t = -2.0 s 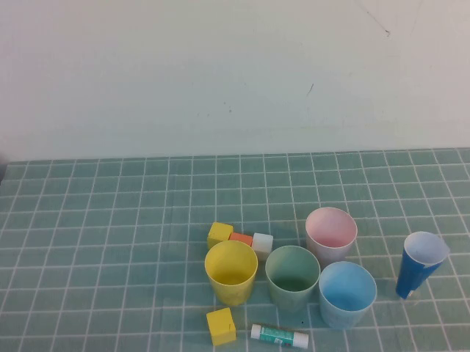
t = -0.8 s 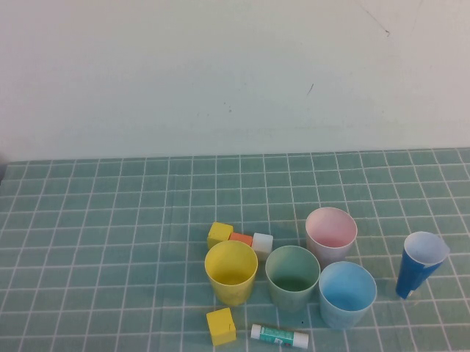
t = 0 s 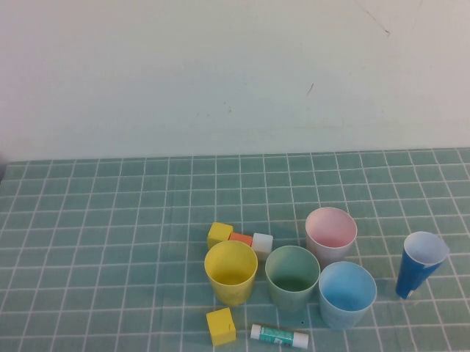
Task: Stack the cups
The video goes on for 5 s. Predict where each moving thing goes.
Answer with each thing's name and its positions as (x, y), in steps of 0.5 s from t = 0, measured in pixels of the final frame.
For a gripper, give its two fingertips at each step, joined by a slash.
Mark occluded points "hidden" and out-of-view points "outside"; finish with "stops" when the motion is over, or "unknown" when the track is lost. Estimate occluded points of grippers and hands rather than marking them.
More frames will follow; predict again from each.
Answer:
yellow cup: (231, 273) (231, 273) (231, 273) (231, 273) (231, 273) (231, 271) (227, 263) (239, 221) (281, 237) (287, 254) (294, 268)
robot's left gripper: outside (11, 327)/(11, 327) (45, 307)/(45, 307) (87, 262)/(87, 262) (172, 250)/(173, 251) (204, 246)/(233, 263) (225, 281)/(228, 283) (241, 228)/(241, 228) (282, 243)/(283, 243) (289, 257)/(291, 259) (269, 229)/(276, 234)

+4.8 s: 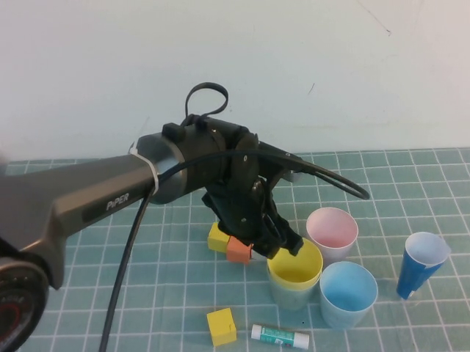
pink cup: (331, 237) (331, 237) (331, 237) (331, 237) (331, 237) (330, 232) (328, 226) (362, 183) (362, 241) (354, 274) (350, 288)
robot's left gripper: (273, 255)/(292, 267) (257, 183)/(258, 183) (153, 272)/(153, 272) (96, 332)/(96, 333) (91, 331)/(92, 331) (88, 333)/(88, 333) (88, 333)/(88, 333) (88, 333)/(88, 333) (85, 327)/(86, 327) stops
robot's right gripper: outside outside outside (423, 192)/(423, 192) (357, 206)/(371, 191) (334, 229)/(357, 213) (332, 221)/(333, 220) (371, 126)/(372, 126) (374, 242)/(375, 241) (364, 256)/(372, 248) (357, 272)/(366, 256)

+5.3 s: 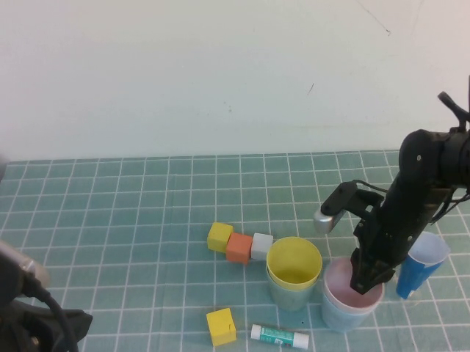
pink cup: (352, 289) (346, 226) (324, 223) (298, 253) (295, 255) stops
light blue cup: (350, 298) (340, 237) (319, 233) (296, 261) stops
robot's left gripper: (86, 326)/(86, 326) (82, 322)/(82, 322) (82, 321)/(82, 321) (82, 321)/(82, 321) (52, 329)/(52, 329) outside outside stops
robot's right gripper: (356, 292)/(361, 284) (373, 206)/(374, 204) (318, 211)/(319, 209) (303, 228)/(310, 217) (265, 179)/(265, 179) (389, 219)/(389, 219) (439, 134)/(440, 133) (412, 191)/(412, 191) outside outside outside

